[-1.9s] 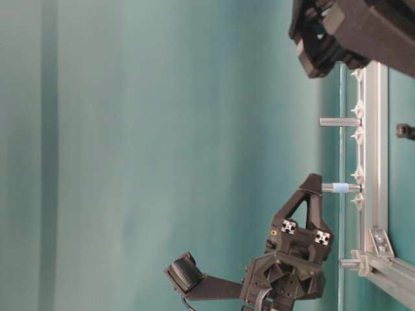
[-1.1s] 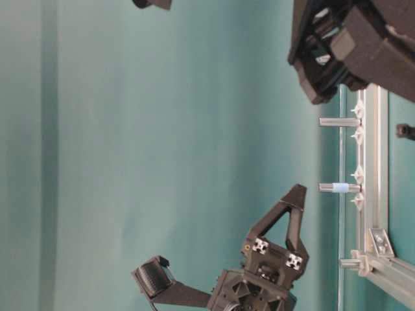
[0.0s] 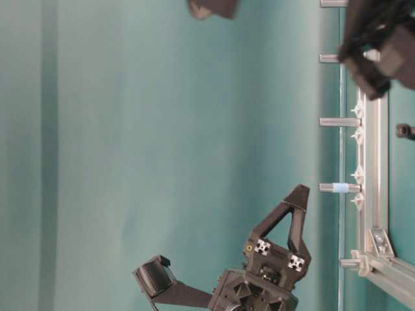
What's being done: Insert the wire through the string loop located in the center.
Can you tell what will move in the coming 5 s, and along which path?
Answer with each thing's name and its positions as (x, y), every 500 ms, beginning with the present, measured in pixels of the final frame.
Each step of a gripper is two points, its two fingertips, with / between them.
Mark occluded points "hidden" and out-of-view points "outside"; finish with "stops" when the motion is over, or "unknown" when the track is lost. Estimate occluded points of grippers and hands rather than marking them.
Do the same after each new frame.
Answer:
left gripper: (305, 185)/(303, 187) (312, 189)/(310, 190) (313, 187)/(311, 189) (313, 187)/(311, 189) (315, 188)/(313, 190) (315, 188)/(313, 190) (316, 189)/(314, 191) stops
right gripper: (414, 126)/(414, 120) outside outside outside outside (414, 65)/(414, 58) (414, 50)/(414, 43) outside outside outside outside

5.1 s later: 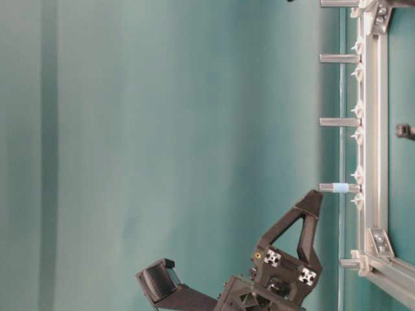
left gripper: (318, 190)/(316, 192) (318, 190)/(316, 192) (318, 190)/(316, 192) (318, 190)/(316, 192) (320, 190)/(317, 191) (322, 189)/(319, 190) (330, 190)/(327, 191) (341, 189)/(338, 190) (376, 196)/(370, 195) (405, 205)/(398, 203) (412, 208)/(406, 204)
right gripper: outside outside outside outside (414, 32)/(414, 27) (414, 67)/(414, 62) (414, 113)/(414, 109) (414, 130)/(414, 126) stops

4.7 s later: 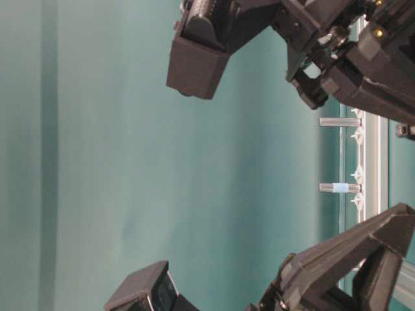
left gripper: (411, 207)/(403, 205) (412, 208)/(407, 203) (414, 209)/(411, 202) (414, 211)/(414, 200) (414, 206)/(414, 198) (414, 201)/(414, 196) (414, 196)/(414, 194) (414, 193)/(414, 191) (414, 200)/(414, 199) (414, 258)/(414, 255) outside
right gripper: (414, 131)/(414, 126) (414, 131)/(414, 126) (414, 131)/(414, 126) (414, 131)/(414, 126) (414, 130)/(414, 125) (414, 128)/(414, 124) (414, 126)/(414, 121) (414, 122)/(414, 114) (414, 115)/(414, 97) (414, 98)/(414, 78) (414, 97)/(414, 78)

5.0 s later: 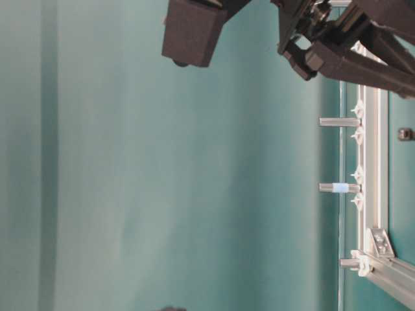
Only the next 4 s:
right gripper: (414, 97)/(414, 78) (413, 97)/(414, 78) (412, 97)/(414, 78) (412, 97)/(414, 78) (412, 97)/(414, 78) (412, 97)/(414, 78) (377, 97)/(390, 79) (328, 97)/(354, 82) (316, 98)/(339, 85)

